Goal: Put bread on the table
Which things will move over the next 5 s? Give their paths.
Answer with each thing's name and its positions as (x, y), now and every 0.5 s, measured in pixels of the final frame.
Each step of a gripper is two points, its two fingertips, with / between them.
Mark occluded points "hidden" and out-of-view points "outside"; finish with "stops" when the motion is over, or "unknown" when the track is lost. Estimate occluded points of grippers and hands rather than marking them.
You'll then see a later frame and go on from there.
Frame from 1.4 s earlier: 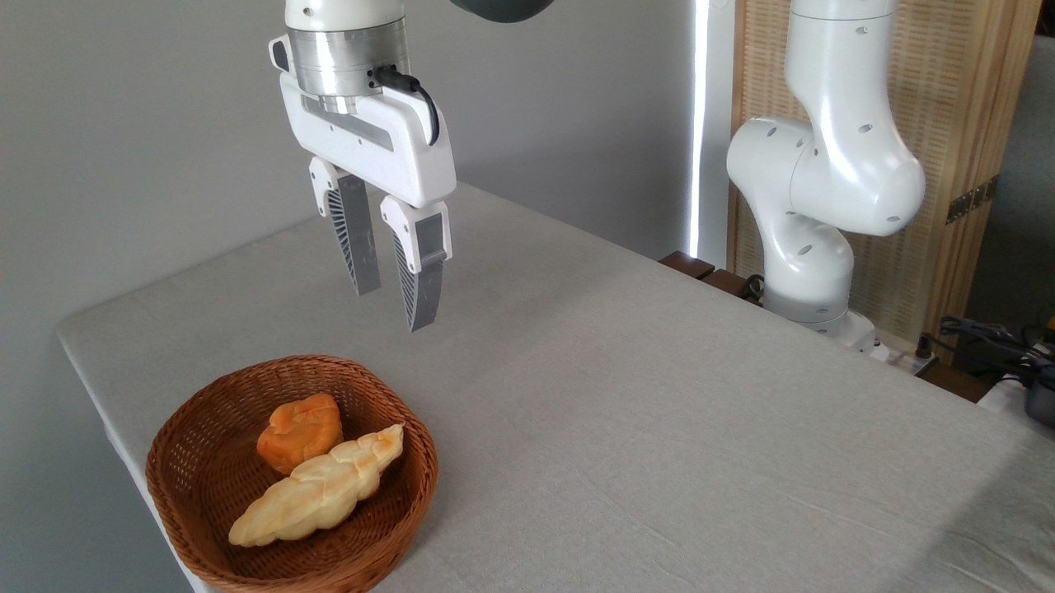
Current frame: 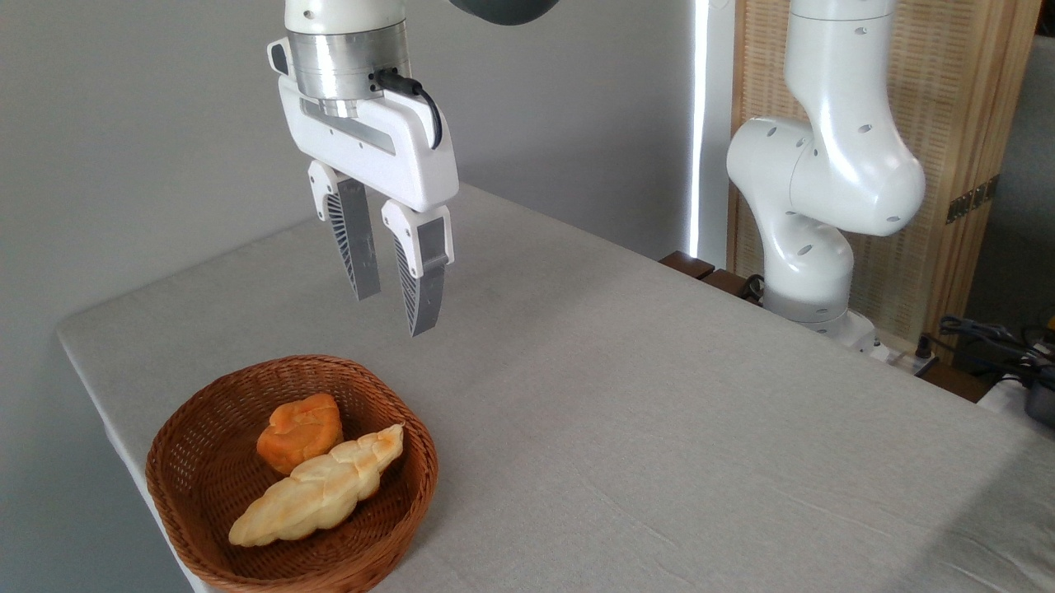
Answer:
round orange bread roll: (300, 433) (300, 433) (300, 433) (300, 433) (301, 434) (301, 436) (297, 430) (281, 398) (328, 358) (400, 346) (427, 359)
robot gripper: (369, 296)/(422, 333) (359, 295)/(415, 331) (288, 320)/(358, 351) (254, 381)/(336, 397) (265, 415)/(345, 426) (270, 429)/(346, 439) (270, 425)/(339, 438) (259, 386)/(317, 405) (310, 340)/(357, 367) (386, 328)/(421, 357) (410, 335)/(441, 364)

